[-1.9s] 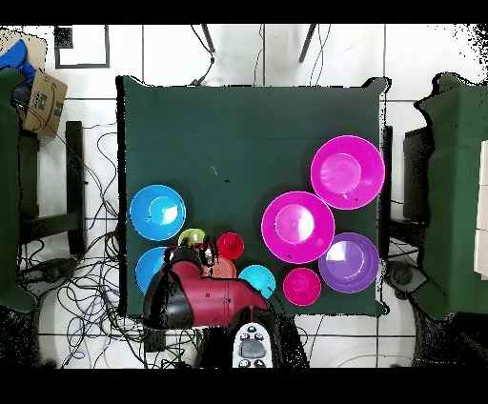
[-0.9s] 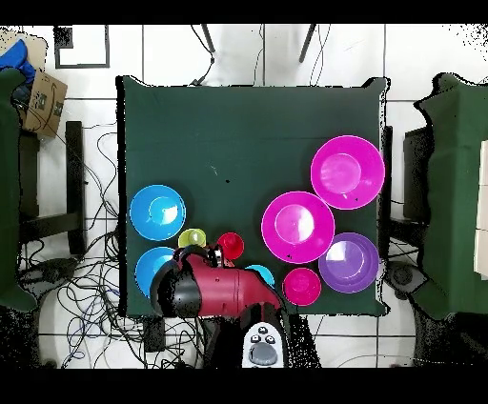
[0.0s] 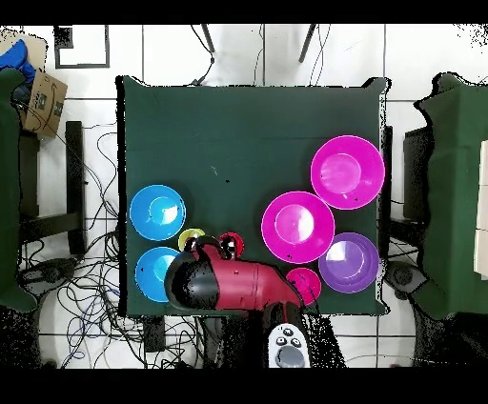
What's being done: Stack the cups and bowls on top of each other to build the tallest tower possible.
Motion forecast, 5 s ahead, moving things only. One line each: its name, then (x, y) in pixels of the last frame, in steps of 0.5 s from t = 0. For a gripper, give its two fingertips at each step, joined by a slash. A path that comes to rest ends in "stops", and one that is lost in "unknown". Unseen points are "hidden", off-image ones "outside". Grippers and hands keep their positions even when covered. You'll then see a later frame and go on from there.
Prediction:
gripper: (210, 237)/(226, 236) (207, 247)/(224, 247) (212, 254)/(230, 256) (218, 258)/(235, 259) (218, 258)/(234, 258) (214, 269)/(229, 268) (213, 280)/(228, 278) (214, 285)/(228, 284) stops

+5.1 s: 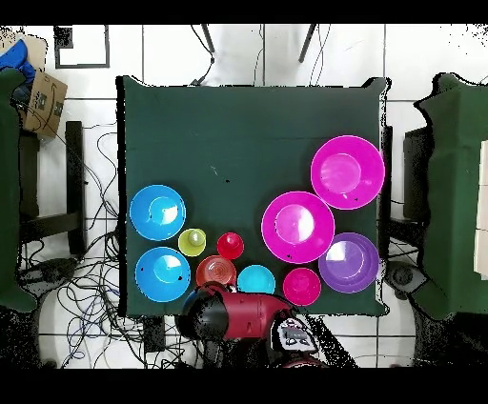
gripper: (212, 288)/(227, 287) (205, 291)/(219, 288) (200, 297)/(214, 294) (200, 303)/(213, 300) (200, 304)/(214, 301) (200, 304)/(214, 300) (199, 302)/(213, 299) (199, 301)/(213, 297) (199, 300)/(212, 296) (195, 296)/(209, 291) (192, 294)/(205, 288)

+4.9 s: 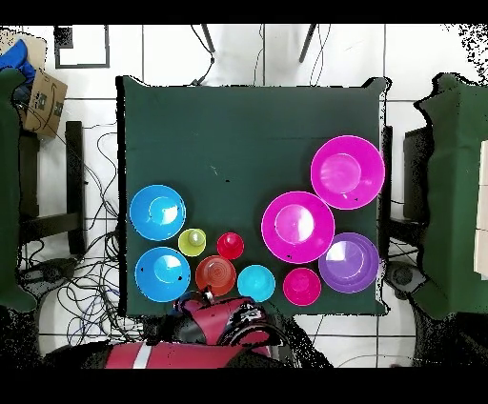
orange-red bowl: (216, 276) (215, 277) (212, 281) (214, 288) (216, 292) (217, 290) (213, 273) (217, 264) stops
small red cup: (230, 246) (230, 246) (230, 246) (230, 246) (230, 246) (230, 246) (230, 246) (237, 241) stops
gripper: (192, 294)/(205, 288) (191, 296)/(204, 290) (195, 300)/(208, 295) (202, 303)/(214, 298) (202, 303)/(215, 298) (204, 301)/(216, 296) (201, 289)/(214, 283) (199, 272)/(212, 268) (196, 267)/(210, 262) (193, 267)/(206, 262) (190, 271)/(204, 266)

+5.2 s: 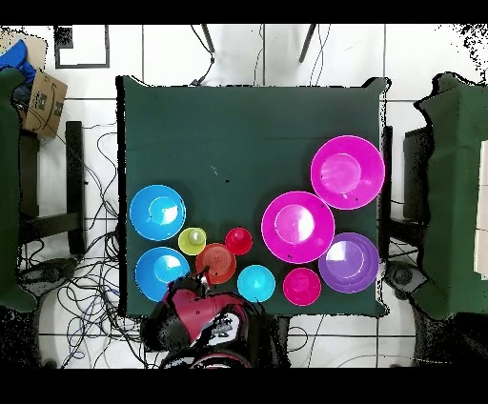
orange-red bowl: (216, 264) (216, 264) (216, 264) (216, 265) (217, 270) (216, 279) (216, 279) (219, 274) stops
gripper: (191, 272)/(204, 268) (192, 275)/(205, 270) (192, 275)/(205, 270) (197, 283)/(209, 278) (200, 292)/(212, 287) (200, 294)/(213, 289) (194, 292)/(206, 287) (192, 288)/(204, 283) (189, 286)/(201, 280) stops

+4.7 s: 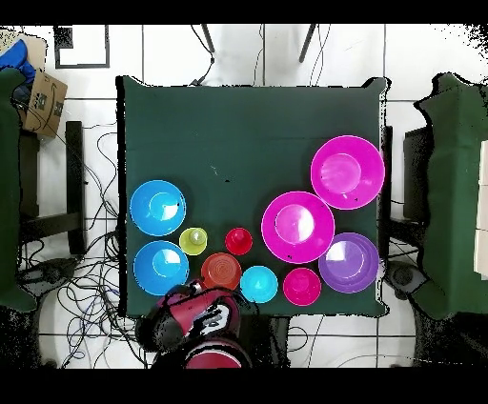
gripper: (187, 287)/(199, 280) (188, 292)/(200, 285) (192, 297)/(204, 290) (197, 294)/(209, 288) (201, 292)/(214, 286) (205, 289)/(218, 284) (203, 289)/(216, 284) (201, 288)/(214, 283) (197, 287)/(210, 282) (197, 288)/(208, 283) (204, 284)/(204, 283)

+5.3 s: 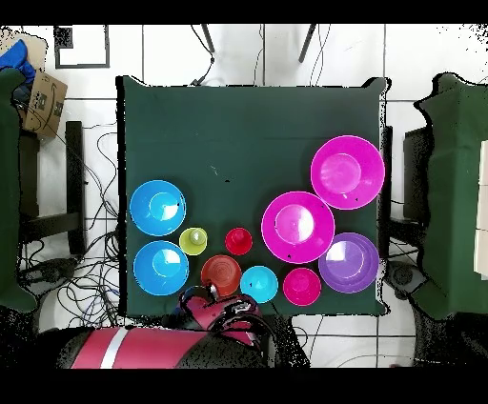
orange-red bowl: (221, 275) (223, 271) (220, 273) (216, 277) (213, 265) (215, 241) (220, 224) (226, 215) (232, 206) (237, 196) (241, 187)
gripper: (204, 282)/(204, 282) (204, 276)/(204, 276) (200, 274)/(200, 274) (195, 278)/(195, 278) (192, 267)/(192, 267) (193, 242)/(193, 242) (200, 225)/(200, 225) (204, 213)/(204, 213) (213, 206)/(213, 206) (217, 193)/(217, 193) (220, 183)/(220, 183)

